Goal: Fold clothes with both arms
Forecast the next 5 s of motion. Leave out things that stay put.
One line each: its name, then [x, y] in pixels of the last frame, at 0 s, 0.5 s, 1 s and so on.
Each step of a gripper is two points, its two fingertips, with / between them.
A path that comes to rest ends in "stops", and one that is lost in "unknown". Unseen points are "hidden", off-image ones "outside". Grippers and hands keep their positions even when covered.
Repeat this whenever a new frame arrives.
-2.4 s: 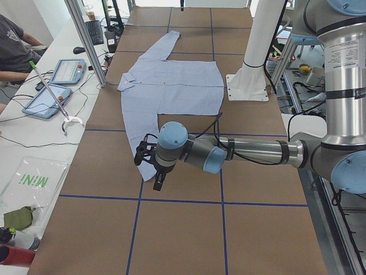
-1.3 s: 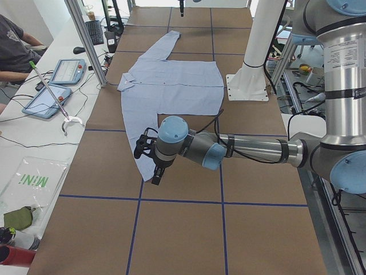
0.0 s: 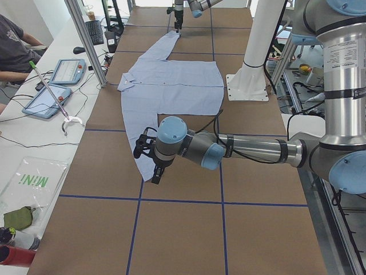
robot's right gripper: [178, 33]/[181, 30] [179, 34]/[181, 31] [180, 33]/[180, 33] [177, 31]/[177, 31] [163, 34]/[163, 34] [154, 52]/[154, 52] [150, 72]/[150, 72] [151, 78]/[151, 78] [152, 81]/[152, 81] [153, 86]/[155, 84] [150, 83]/[156, 79]

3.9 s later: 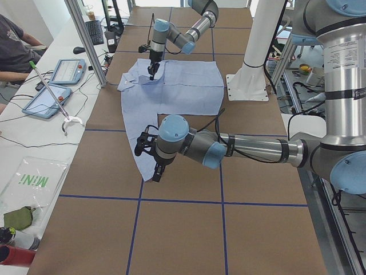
robot's left gripper: [156, 177]/[163, 158] [156, 177]/[163, 158] [153, 180]/[159, 162] [151, 179]/[153, 162] [154, 178]/[153, 164] [154, 176]/[153, 168] [155, 176]/[154, 169] [156, 176]/[155, 172] [154, 162]/[154, 162] [144, 124]/[144, 124] [148, 89]/[148, 89]
robot's right gripper: [152, 80]/[152, 80] [153, 85]/[155, 84] [151, 85]/[157, 82] [151, 74]/[158, 71] [155, 68]/[161, 66] [155, 67]/[162, 65] [155, 67]/[162, 64] [155, 67]/[162, 64] [153, 54]/[161, 52] [152, 40]/[159, 38] [154, 29]/[160, 27]

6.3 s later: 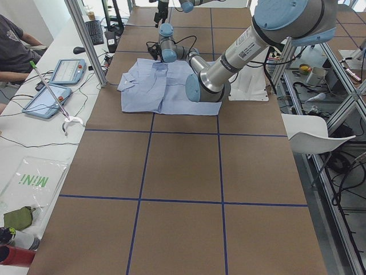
robot's left gripper: [162, 61]/[162, 61] [162, 61]/[162, 61] [166, 61]/[162, 56] [171, 63]/[166, 55] [179, 74]/[177, 65] [182, 89]/[181, 76] [180, 94]/[180, 81] stops
robot's right gripper: [157, 28]/[163, 25] [158, 28]/[164, 25] [159, 28]/[165, 25] [171, 33]/[177, 31] [194, 46]/[201, 43] [211, 55]/[218, 52] [213, 59]/[219, 57] [213, 62]/[219, 59] [213, 63]/[219, 60] stops

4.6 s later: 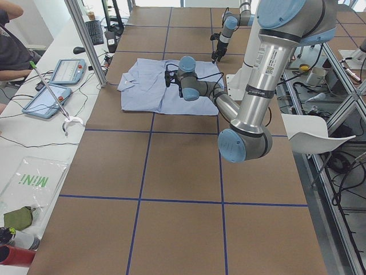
robot's left gripper: [180, 95]/[179, 82] [180, 95]/[179, 82] [181, 94]/[179, 81] [181, 97]/[178, 84] [197, 105]/[192, 94] [207, 113]/[203, 104] [213, 115]/[209, 107] [215, 116]/[211, 109] [216, 116]/[213, 111] [215, 113]/[215, 113] [217, 106]/[217, 105]

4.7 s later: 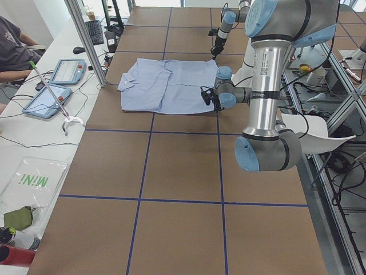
light blue shirt: [171, 87] [169, 86] [166, 85] [161, 84] [157, 84] [155, 85] [153, 85] [151, 85] stops
robot's left gripper: [215, 110]/[215, 110] [218, 101]/[218, 101] [203, 91]/[203, 91] [192, 87]/[192, 87] [186, 86]/[185, 86] [168, 89]/[168, 89] [154, 95]/[154, 95] [138, 99]/[138, 99] [130, 103]/[129, 102] [126, 105]/[126, 105] [126, 109]/[124, 104]
robot's right gripper: [213, 59]/[214, 59] [213, 54]/[213, 54] [202, 46]/[202, 46] [194, 40]/[194, 40] [188, 37]/[188, 37] [174, 38]/[174, 38] [159, 40]/[159, 40] [151, 45]/[151, 45] [147, 49]/[147, 49] [142, 53]/[142, 53] [135, 52]/[140, 53]

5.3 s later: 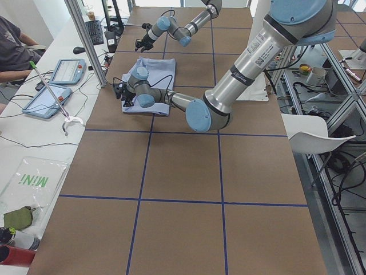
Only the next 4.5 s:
light blue shirt: [149, 87] [149, 87] [149, 87] [149, 87] [150, 87] [153, 85] [170, 78] [185, 75] [195, 74] [200, 73]
robot's left gripper: [125, 106]/[123, 101] [127, 105]/[125, 99] [128, 104]/[126, 98] [128, 104]/[126, 98] [128, 104]/[126, 98] [128, 104]/[127, 98] [133, 100]/[132, 94] [151, 95]/[149, 89] [178, 94]/[174, 87] [189, 98]/[185, 91]
robot's right gripper: [136, 51]/[141, 52] [160, 56]/[165, 57] [171, 60]/[176, 60] [171, 61]/[177, 61] [171, 61]/[175, 61] [175, 59]/[175, 59] [198, 53]/[199, 53] [231, 53]/[231, 53] [225, 53]/[231, 48] [187, 47]/[196, 44]

